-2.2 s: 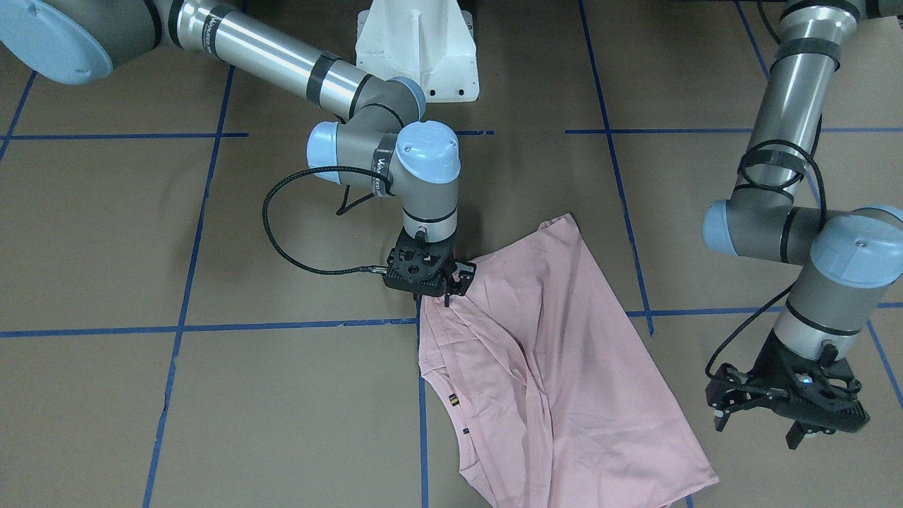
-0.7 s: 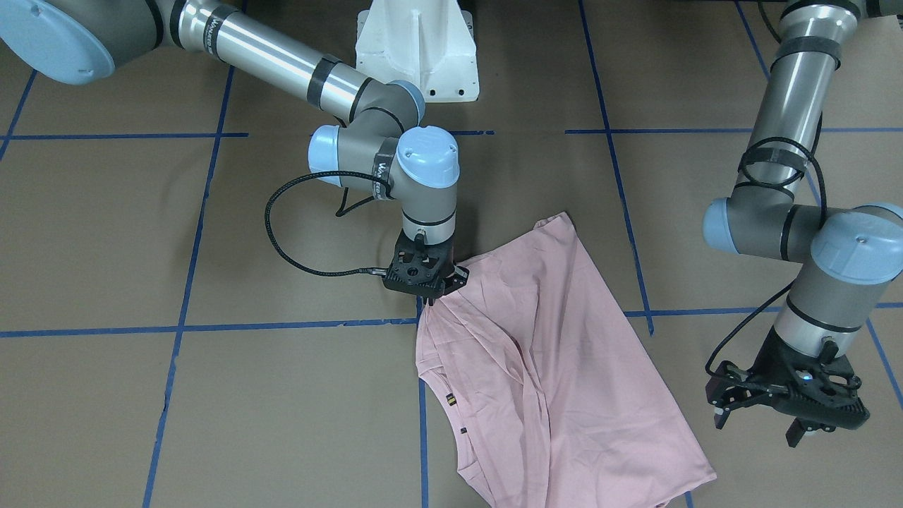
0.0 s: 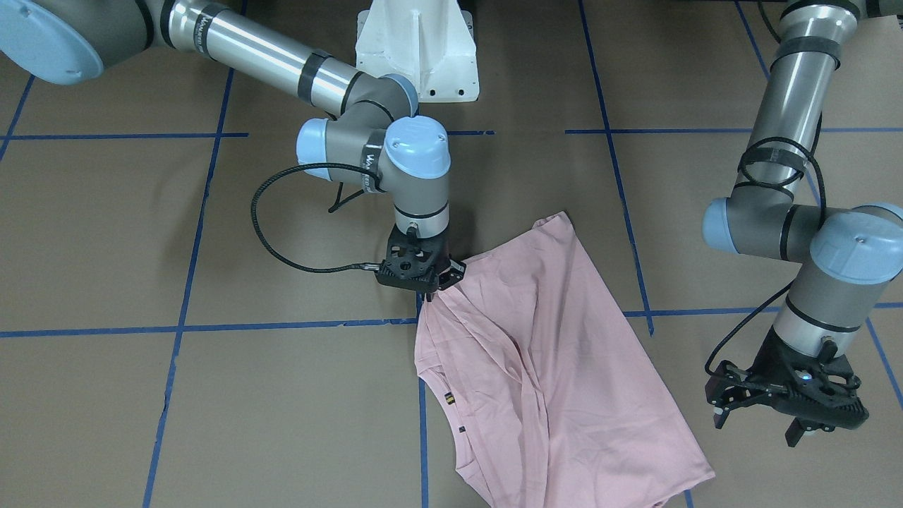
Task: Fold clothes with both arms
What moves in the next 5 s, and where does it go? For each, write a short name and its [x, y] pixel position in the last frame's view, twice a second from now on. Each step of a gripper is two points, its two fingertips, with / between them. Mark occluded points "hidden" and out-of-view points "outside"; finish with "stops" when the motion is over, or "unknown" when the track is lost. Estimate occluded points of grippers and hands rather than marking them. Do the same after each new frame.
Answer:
pink shirt: [550, 391] [500, 347] [461, 311] [442, 287] [423, 264] [420, 261] [420, 261] [420, 260] [420, 260] [420, 251] [420, 242]
robot's left gripper: [785, 443]/[718, 426] [784, 444]/[716, 426] [772, 438]/[706, 420] [695, 333]/[638, 319] [577, 202]/[529, 194] [514, 150]/[475, 146] [492, 133]/[470, 131] [478, 130]/[459, 128] [478, 131]/[460, 129] [468, 127]/[465, 126] [471, 111]/[470, 111]
robot's right gripper: [429, 297]/[427, 297] [386, 262]/[385, 262] [378, 192]/[377, 192] [368, 165]/[367, 165] [340, 155]/[339, 155] [338, 155]/[337, 155] [340, 154]/[339, 154] [341, 154]/[340, 154] [342, 154]/[340, 154] [342, 153]/[341, 153] [345, 147]/[344, 147]

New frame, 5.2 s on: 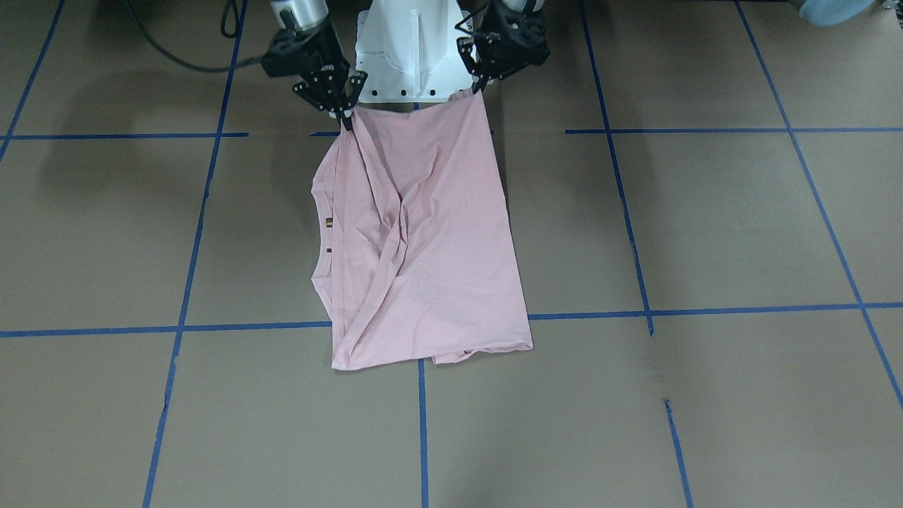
pink shirt: [420, 238] [423, 235] [425, 232] [427, 229] [430, 239] [433, 249] stops
robot's left gripper: [476, 91]/[475, 91] [482, 30]/[481, 30] [495, 106]/[494, 106] [503, 182]/[502, 182] [543, 278]/[537, 277] [637, 350]/[588, 342] [649, 327]/[590, 314] [705, 317]/[644, 298] [874, 312]/[803, 288] outside outside
robot's right gripper: [350, 127]/[349, 127] [355, 83]/[354, 83] [353, 123]/[352, 123] [355, 186]/[353, 186] [365, 291]/[358, 290] [348, 370]/[295, 366] [311, 375]/[247, 378] [207, 366]/[136, 378] [43, 336]/outside outside outside

